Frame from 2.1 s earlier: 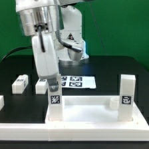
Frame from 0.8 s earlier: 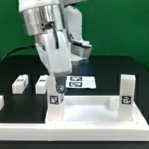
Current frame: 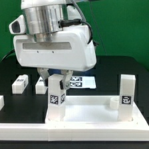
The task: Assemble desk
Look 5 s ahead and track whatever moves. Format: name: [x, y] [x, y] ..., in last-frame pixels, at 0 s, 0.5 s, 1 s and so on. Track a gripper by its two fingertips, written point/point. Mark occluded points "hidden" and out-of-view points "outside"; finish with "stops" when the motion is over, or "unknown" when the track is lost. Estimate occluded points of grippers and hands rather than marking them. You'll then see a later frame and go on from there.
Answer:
gripper: [50, 86]/[63, 88] [52, 86]/[57, 89] [57, 85]/[52, 90] [57, 85]/[51, 91] [65, 77]/[54, 85] [72, 68]/[63, 75] [80, 67]/[73, 74] [83, 68]/[78, 76] [82, 70]/[79, 78] [81, 72]/[78, 81] [78, 75]/[76, 84]

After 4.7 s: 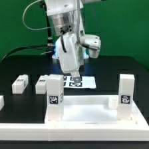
white desk top: [89, 112] [89, 112] [89, 112] [89, 112] [88, 111] [87, 111] [87, 111] [86, 111] [83, 109] [82, 107] [82, 105]
white desk leg: [55, 98] [54, 98] [54, 98] [54, 98] [53, 98] [52, 98] [51, 97] [51, 97] [52, 98] [64, 98] [83, 97]
white desk leg: [126, 98] [125, 98] [125, 98] [125, 98] [123, 98] [122, 99] [122, 99] [121, 98] [119, 94] [118, 87] [114, 81]
gripper: [81, 72]/[78, 81] [76, 78]/[74, 87] [82, 88]/[81, 100] [92, 96]/[92, 107] [88, 96]/[88, 107] [88, 99]/[88, 104] [88, 101]/[88, 102] [88, 101]/[88, 102] [82, 99]/[82, 100] [73, 97]/[74, 98] [63, 97]/[65, 97]

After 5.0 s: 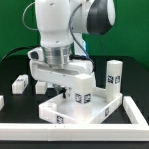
white desk top: [82, 105] [86, 104] [84, 102] [85, 104] [80, 105] [73, 106] [77, 108] [84, 109] [88, 111] [89, 112] [89, 112]
white desk leg: [83, 97] [107, 95] [111, 89] [118, 88] [114, 85] [106, 82] [108, 83] [114, 84] [117, 85] stops
white desk leg: [114, 81] [106, 75] [93, 73] [84, 74] hidden [48, 79] [52, 81] [56, 82] [59, 84] [58, 85] [58, 85]
gripper: [63, 97]/[65, 97] [61, 98]/[63, 98] [59, 99]/[61, 98] [60, 105]/[62, 105] [59, 108]/[60, 107] [64, 110]/[65, 109] [66, 110]/[67, 109] [71, 114]/[72, 113] [87, 119]/[88, 118] [87, 121]/[87, 118] [86, 124]/[87, 115]

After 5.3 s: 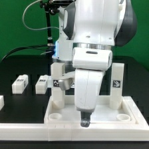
gripper: [85, 124]/[87, 115] [83, 107]/[87, 98] [58, 89]/[74, 82] [53, 86]/[77, 83] [14, 71]/[45, 70] [12, 70]/[43, 71] outside/[22, 72] outside/[20, 73] [6, 71]/[25, 70] [9, 74]/[27, 73] [15, 74]/[32, 74]

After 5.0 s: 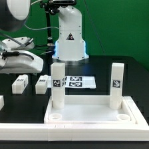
white desk leg: [42, 84] [42, 84] [42, 84] [42, 84] [42, 84] [42, 84] [42, 84] [42, 84] [43, 85] [43, 77] [47, 59]
gripper: [15, 74]/[32, 74] [20, 79]/[38, 79] [24, 81]/[41, 81] [24, 81]/[41, 81] [27, 78]/[44, 78] [31, 81]/[47, 81] [31, 84]/[48, 84] [32, 84]/[46, 85] [35, 85]/[43, 85] [34, 82]/[42, 82] [37, 58]/[44, 57]

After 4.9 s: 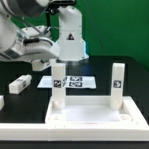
white desk leg: [44, 63] [61, 44] [76, 56] [77, 52] [87, 56] [111, 55] [116, 64] [122, 69] [126, 75] [127, 82] [128, 86]
gripper: [35, 62]/[43, 61] [56, 41]/[65, 41] [68, 50]/[77, 51] [70, 42]/[81, 42] [83, 42]/[95, 42] [104, 40]/[117, 38] [110, 49]/[123, 48] [119, 50]/[132, 49] [119, 60]/[133, 60] [120, 67]/[133, 66] [120, 73]/[133, 73]

